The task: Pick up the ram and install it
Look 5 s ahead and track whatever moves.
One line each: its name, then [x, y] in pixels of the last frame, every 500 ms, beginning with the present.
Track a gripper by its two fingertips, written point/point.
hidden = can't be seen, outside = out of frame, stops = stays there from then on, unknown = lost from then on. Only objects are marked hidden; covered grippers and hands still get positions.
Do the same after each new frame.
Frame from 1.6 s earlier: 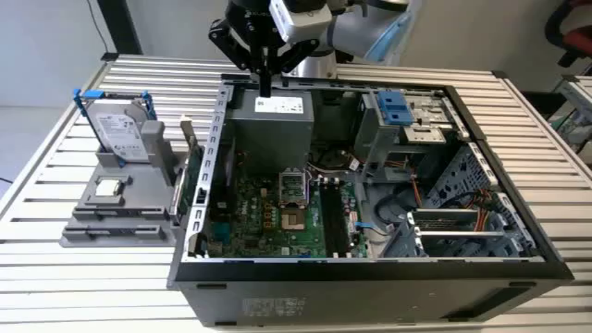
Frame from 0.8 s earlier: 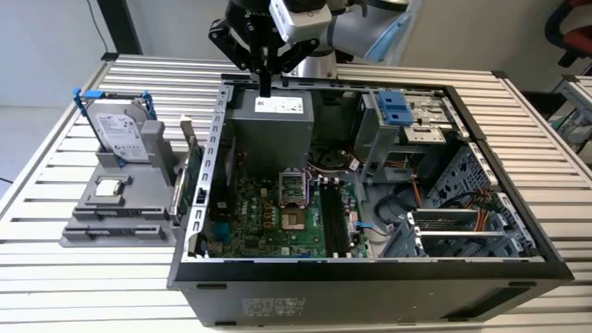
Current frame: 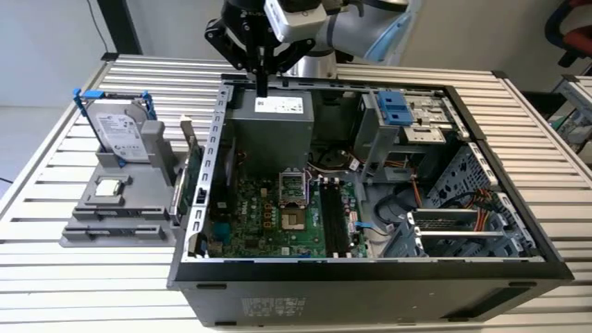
gripper: [264, 93]/[264, 93] [258, 93]/[258, 93] [251, 93]/[251, 93] [244, 92]/[244, 92] [237, 92]/[237, 92] [230, 92]/[230, 92] [220, 92]/[220, 92] [208, 91]/[208, 91] [198, 91]/[198, 91] [188, 91]/[188, 91] [178, 90]/[178, 90]

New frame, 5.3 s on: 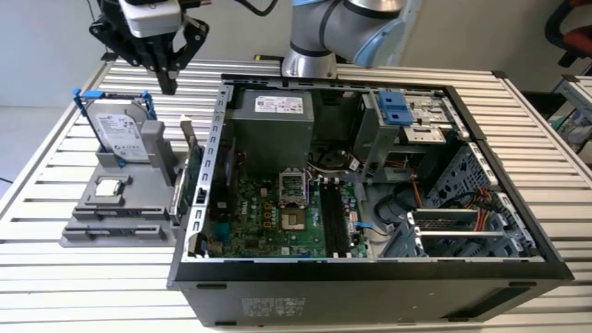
gripper: [172, 90]/[172, 90] [163, 90]/[163, 90] [154, 89]/[154, 89] [144, 89]/[144, 89] [134, 89]/[134, 89] [124, 89]/[124, 89] [114, 88]/[114, 88] [104, 88]/[104, 88] [99, 88]/[99, 88] [98, 89]/[98, 89] [94, 96]/[94, 96]

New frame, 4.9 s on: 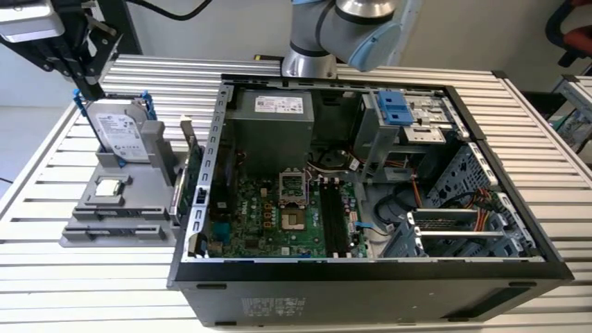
gripper: [95, 95]/[95, 95] [90, 100]/[90, 100] [81, 105]/[81, 105] [75, 110]/[75, 110] [69, 117]/[69, 117] [62, 125]/[62, 125] [59, 126]/[59, 126] [56, 128]/[56, 128] stops

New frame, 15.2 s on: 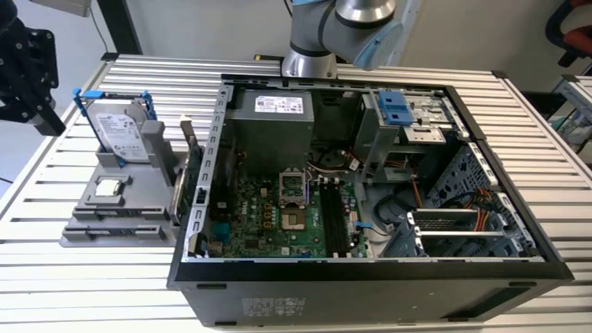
gripper: [54, 130]/[54, 130] [54, 130]/[54, 130] [53, 130]/[53, 130] [53, 130]/[53, 130] [53, 130]/[53, 130] [53, 130]/[53, 130] [57, 97]/[34, 151] stops

